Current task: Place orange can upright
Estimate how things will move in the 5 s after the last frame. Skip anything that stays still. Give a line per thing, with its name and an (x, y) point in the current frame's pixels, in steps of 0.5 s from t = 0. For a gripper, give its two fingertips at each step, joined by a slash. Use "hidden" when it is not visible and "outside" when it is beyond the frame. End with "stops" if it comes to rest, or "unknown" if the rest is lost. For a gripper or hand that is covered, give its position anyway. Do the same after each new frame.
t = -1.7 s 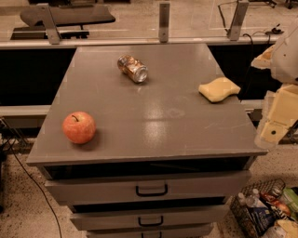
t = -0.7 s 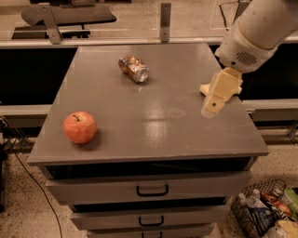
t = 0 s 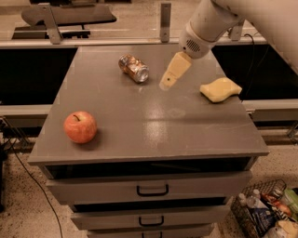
orange can: (134, 69) (133, 69) (133, 69) (133, 69) (133, 69) (133, 69) (134, 68) (135, 66) (137, 63) (142, 53) (144, 44)
robot gripper: (163, 88)/(183, 43) (144, 78)/(169, 40) (130, 71)/(159, 40) (119, 67)/(150, 40) (112, 69)/(147, 45) (110, 73)/(147, 51) (114, 76)/(145, 56) (120, 76)/(142, 61) (124, 71)/(141, 58) (129, 60)/(144, 47) (128, 51)/(142, 37)

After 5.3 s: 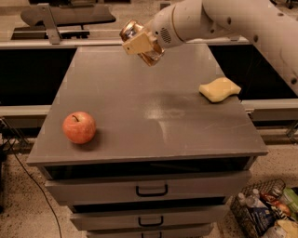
orange can: (142, 43) (144, 55) (160, 64) (172, 73) (173, 77) (174, 83) (175, 91) (182, 102) (189, 110) (197, 116) (203, 119)
robot gripper: (125, 49)/(138, 33) (127, 59)/(138, 41) (144, 66)/(154, 50) (158, 72)/(168, 58) (158, 78)/(168, 63) (159, 84)/(169, 69) (160, 92)/(171, 77) (169, 104)/(179, 88) (178, 114)/(186, 96) (187, 122)/(193, 102) (199, 136)/(202, 103)

